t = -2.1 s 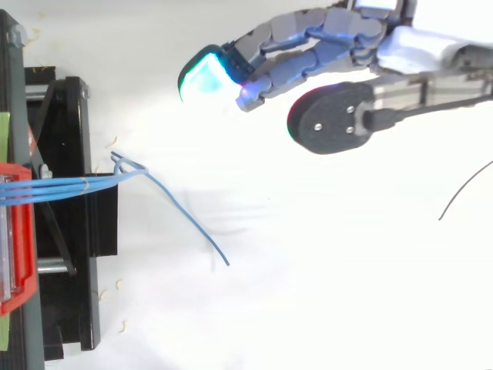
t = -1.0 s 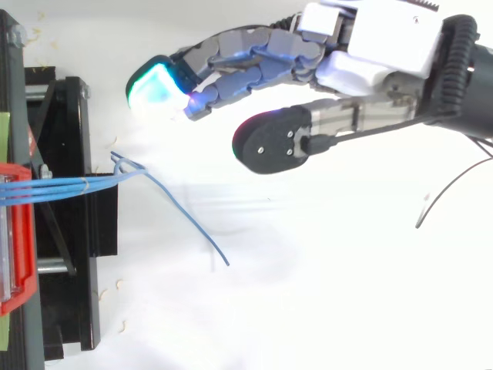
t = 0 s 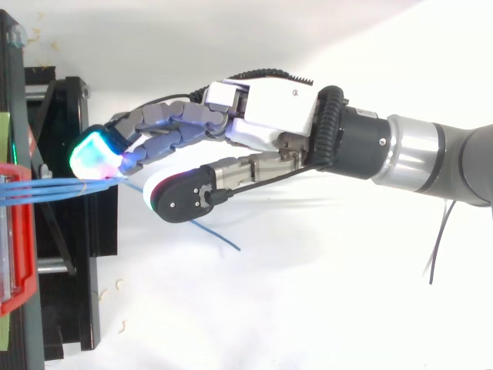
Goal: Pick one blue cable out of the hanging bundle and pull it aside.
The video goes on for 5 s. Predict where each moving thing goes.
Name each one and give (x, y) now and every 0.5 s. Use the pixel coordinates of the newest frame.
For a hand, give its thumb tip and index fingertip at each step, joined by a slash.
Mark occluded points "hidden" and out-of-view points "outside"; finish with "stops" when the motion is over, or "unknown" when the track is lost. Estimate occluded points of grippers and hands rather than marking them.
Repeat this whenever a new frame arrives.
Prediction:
blue cable: (86, 181) (91, 193) (96, 197) (99, 195) (103, 193) (108, 190) (115, 188) (112, 191) (116, 183) (117, 174) (114, 165)
bundle of blue cables: (108, 190) (109, 203) (108, 208) (106, 208) (105, 206) (106, 204) (106, 203) (104, 204) (105, 198) (105, 190) (104, 183)
five-fingered robot hand: (149, 199)/(83, 173) (144, 222)/(85, 206) (129, 238)/(78, 227) (119, 243)/(76, 230) (119, 247)/(81, 226) (124, 244)/(88, 220) (123, 235)/(91, 220) (123, 232)/(91, 221) (123, 223)/(97, 214) (122, 217)/(97, 207) (122, 212)/(95, 201)

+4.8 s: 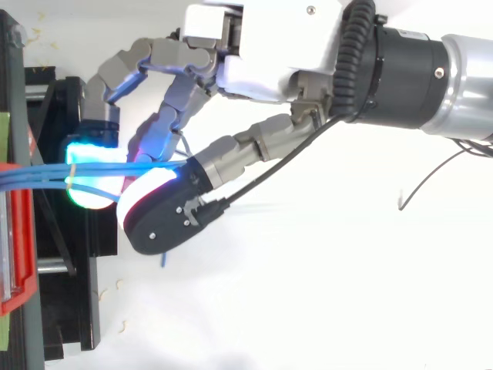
blue cable: (112, 166) (117, 165) (124, 166) (133, 165) (142, 166) (137, 165) (142, 158) (147, 154) (169, 151) (163, 161) (159, 168)
bundle of blue cables: (104, 183) (105, 182) (109, 182) (114, 181) (118, 182) (116, 182) (118, 177) (119, 175) (123, 180) (123, 183) (123, 186)
five-fingered robot hand: (125, 218)/(92, 202) (118, 203)/(98, 200) (127, 194)/(108, 199) (136, 196)/(118, 198) (145, 203)/(127, 199) (162, 219)/(123, 198) (139, 177)/(127, 191) (152, 184)/(137, 185) (183, 199)/(151, 182) (177, 190)/(151, 183) (174, 187)/(153, 186)

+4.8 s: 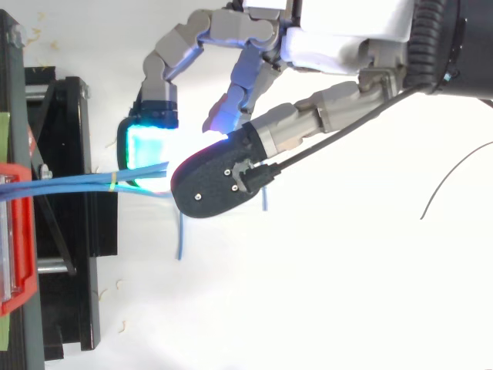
blue cable: (159, 166) (160, 171) (162, 175) (164, 178) (166, 179) (169, 181) (168, 183) (165, 187) (159, 188) (157, 190) (156, 193)
bundle of blue cables: (123, 185) (124, 187) (124, 189) (125, 191) (125, 192) (125, 193) (125, 195) (126, 197) (124, 197) (117, 195) (109, 193)
five-fingered robot hand: (173, 185)/(151, 184) (177, 189)/(155, 188) (182, 194)/(159, 191) (185, 197)/(163, 195) (182, 196)/(164, 196) (180, 194)/(166, 198) (185, 200)/(169, 199) (195, 209)/(173, 201) (203, 212)/(173, 202) (204, 214)/(173, 206) (203, 217)/(173, 210)

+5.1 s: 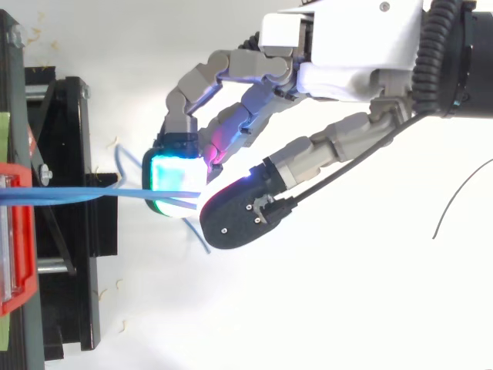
blue cable: (156, 193) (158, 196) (160, 198) (162, 198) (163, 200) (166, 201) stops
bundle of blue cables: (111, 193) (113, 192) (114, 191) (115, 191) (115, 192) (116, 192) (116, 191) (112, 186) (108, 179) (103, 171) (107, 169)
five-fingered robot hand: (201, 217)/(174, 210) (202, 221)/(178, 213) (204, 225)/(183, 216) (211, 225)/(191, 216) (215, 228)/(196, 218) (222, 232)/(201, 220) (225, 231)/(203, 222) (227, 231)/(206, 222) (228, 232)/(209, 223) (229, 233)/(212, 223) (227, 229)/(217, 224)

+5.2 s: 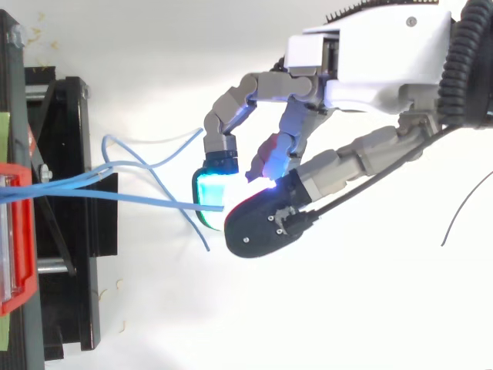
blue cable: (168, 203) (177, 206) (169, 211) (163, 225) (157, 234) stops
five-fingered robot hand: (226, 227)/(220, 224) (226, 231)/(220, 225) (226, 239)/(216, 232) (231, 259)/(220, 251) (228, 273)/(213, 264) (225, 277)/(208, 267) stops

